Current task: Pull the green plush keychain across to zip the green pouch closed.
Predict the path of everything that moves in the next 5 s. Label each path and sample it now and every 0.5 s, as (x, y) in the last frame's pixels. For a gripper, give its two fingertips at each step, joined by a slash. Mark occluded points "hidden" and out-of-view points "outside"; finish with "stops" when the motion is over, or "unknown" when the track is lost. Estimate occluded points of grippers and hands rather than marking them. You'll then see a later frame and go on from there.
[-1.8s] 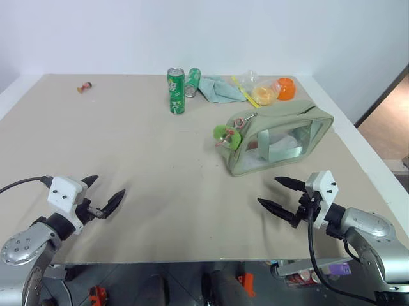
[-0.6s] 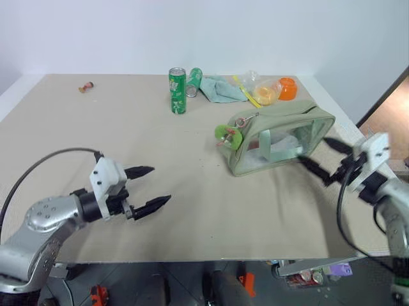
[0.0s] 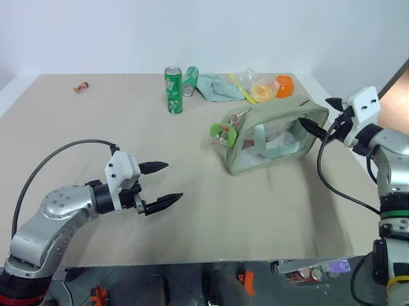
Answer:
green pouch with clear window: (273, 135) (266, 135) (226, 136) (201, 143) (176, 150) (173, 150) (171, 150) (171, 152) (171, 156) stops
green plush keychain: (224, 133) (219, 131) (169, 126) (145, 129) (121, 132) (119, 130) (119, 129) (117, 133) (114, 139) stops
left gripper: (169, 164)/(183, 193) (166, 163)/(183, 190) (158, 157)/(175, 182) (141, 159)/(161, 182) (124, 162)/(147, 182) (125, 163)/(147, 183) (127, 164)/(149, 185) (123, 163)/(146, 183) (116, 160)/(141, 178) (111, 157)/(136, 174) (105, 154)/(130, 169)
right gripper: (325, 99)/(298, 118) (313, 116)/(309, 119) (272, 120)/(268, 125) (247, 133)/(243, 140) (222, 145)/(218, 155) (221, 144)/(214, 157) (223, 144)/(216, 150) (224, 143)/(216, 151) (224, 141)/(217, 152) (223, 137)/(218, 151) (222, 138)/(218, 147)

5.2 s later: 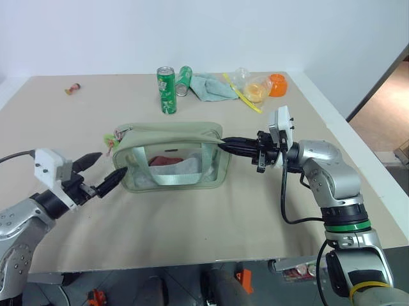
green pouch with clear window: (171, 157) (173, 156) (175, 155) (176, 154) (176, 155) (176, 156) (176, 157) (175, 156) (175, 156) (175, 156) (180, 157)
green plush keychain: (112, 140) (115, 138) (116, 136) (116, 131) (127, 123) (150, 124) (159, 132) (153, 129) (154, 129) (153, 128) (158, 128)
left gripper: (102, 153)/(128, 167) (100, 141)/(121, 155) (106, 128)/(120, 147) (113, 126)/(117, 134) (122, 113)/(124, 120) (144, 111)/(148, 120) (146, 114)/(153, 130) (117, 106)/(132, 132) (110, 137)/(126, 154) (123, 145)/(132, 152) (132, 150)/(136, 153)
right gripper: (221, 140)/(217, 145) (223, 141)/(219, 146) (224, 143)/(221, 148) (227, 145)/(224, 150) (227, 145)/(224, 150) (228, 144)/(224, 150) (227, 144)/(223, 150) (225, 143)/(222, 149) (224, 143)/(221, 149) (228, 140)/(223, 153) (217, 129)/(210, 157)

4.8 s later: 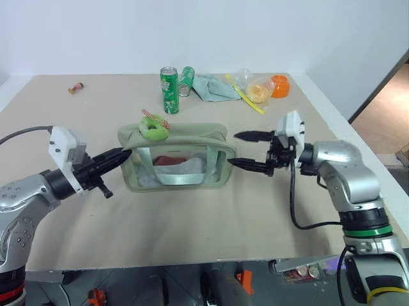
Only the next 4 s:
green pouch with clear window: (176, 157) (185, 157) (188, 157) (189, 157) (192, 156) (193, 154) stops
green plush keychain: (154, 128) (164, 129) (168, 130) (173, 120) (192, 109) (239, 109) (265, 124) (260, 150) (259, 154)
left gripper: (128, 149)/(132, 152) (138, 151)/(142, 154) (143, 152)/(147, 154) (144, 151)/(148, 153) (146, 149)/(150, 151) (146, 147)/(150, 150) (147, 147)/(150, 149) (146, 147)/(151, 150) (141, 152)/(151, 159)
right gripper: (233, 136)/(227, 160) (194, 120)/(186, 153) (174, 121)/(169, 146) (177, 118)/(174, 131) (198, 108)/(194, 114) (243, 106)/(240, 112) (268, 121)/(265, 126) (261, 147)/(258, 152) (263, 150)/(253, 161)

